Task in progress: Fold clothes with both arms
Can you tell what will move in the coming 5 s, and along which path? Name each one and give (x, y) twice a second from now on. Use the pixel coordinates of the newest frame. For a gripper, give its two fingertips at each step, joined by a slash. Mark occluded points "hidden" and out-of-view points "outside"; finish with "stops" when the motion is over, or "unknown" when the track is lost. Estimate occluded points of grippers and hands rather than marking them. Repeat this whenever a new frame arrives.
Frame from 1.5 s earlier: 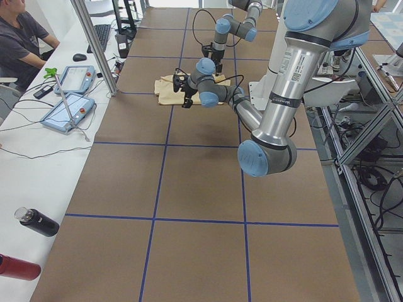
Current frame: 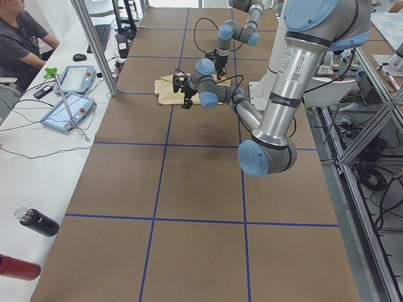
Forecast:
robot's right gripper: (219, 80)/(218, 78) (219, 79)/(219, 79) (219, 77)/(219, 77) (221, 76)/(221, 76) (219, 74)/(219, 74) (219, 73)/(219, 73) (220, 73)/(219, 71) (223, 71)/(221, 67) (216, 76)/(213, 68) (210, 79)/(207, 70) (208, 79)/(206, 70)

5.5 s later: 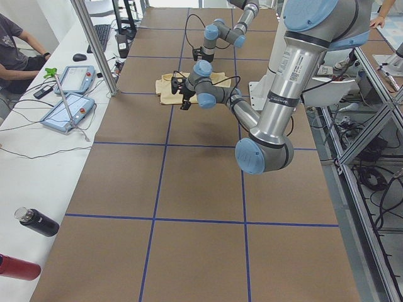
robot's left gripper: (182, 108)/(181, 94) (182, 108)/(181, 94) (182, 108)/(181, 94) (181, 108)/(180, 94) (181, 108)/(180, 95) (181, 108)/(180, 94) (181, 106)/(181, 92) (182, 100)/(182, 85) stops
robot's right gripper: (207, 77)/(204, 69) (207, 76)/(205, 68) (207, 76)/(205, 68) (206, 75)/(204, 66) (206, 71)/(204, 63) (205, 67)/(203, 59) (202, 71)/(199, 63) (200, 75)/(196, 67) (197, 78)/(194, 69) (195, 75)/(192, 67) (193, 72)/(190, 65)

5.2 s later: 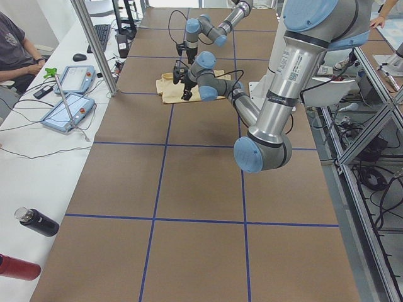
robot's right gripper: (193, 71)/(190, 63) (189, 69)/(186, 61) (184, 73)/(181, 66) (185, 76)/(182, 68) (186, 78)/(183, 70) (185, 77)/(182, 69) (182, 74)/(179, 65) (179, 71)/(175, 63) (172, 73)/(169, 65) stops

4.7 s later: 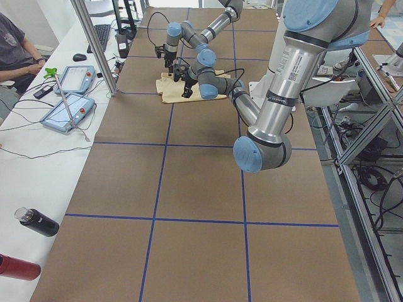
robot's left gripper: (183, 96)/(183, 81) (183, 95)/(182, 80) (183, 94)/(183, 79) (197, 89)/(197, 74) (218, 89)/(215, 76) (227, 95)/(222, 83) (226, 97)/(221, 84) (226, 97)/(221, 86) stops
robot's right gripper: (170, 76)/(167, 67) (169, 73)/(166, 65) (168, 71)/(165, 63) (173, 62)/(171, 55) (184, 54)/(183, 48) (189, 51)/(188, 46) stops

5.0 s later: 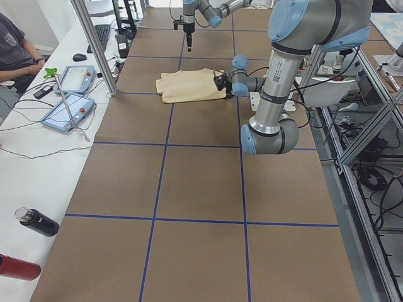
robot's left gripper: (226, 98)/(222, 89) (226, 98)/(222, 90) (225, 96)/(223, 92) (224, 92)/(224, 92) (224, 89)/(224, 89) stops
robot's right gripper: (190, 51)/(189, 46) (190, 51)/(189, 46) (190, 52)/(189, 46) (190, 52)/(189, 46) (194, 56)/(195, 51) (202, 63)/(206, 58) (212, 68)/(218, 63) (216, 73)/(222, 67) (220, 76)/(226, 70) stops

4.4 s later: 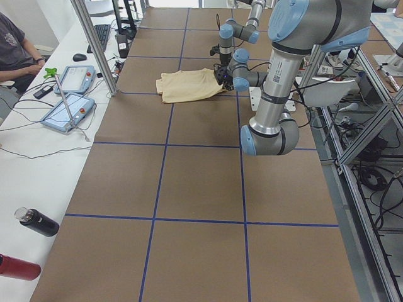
robot's left gripper: (223, 88)/(223, 88) (223, 88)/(223, 88) (224, 88)/(223, 88) (224, 89)/(223, 89) (224, 89)/(223, 88) (224, 89)/(223, 89) (224, 87)/(224, 87) (233, 86)/(233, 86) (236, 86)/(236, 86) (223, 84)/(223, 83) (203, 84)/(203, 84)
robot's right gripper: (222, 77)/(228, 71) (222, 77)/(227, 72) (222, 77)/(226, 73) (222, 76)/(226, 73) (223, 75)/(225, 73) (224, 74)/(224, 74) (224, 74)/(224, 73) (230, 72)/(230, 72) (233, 71)/(234, 71) (218, 64)/(218, 64) (197, 57)/(197, 57)

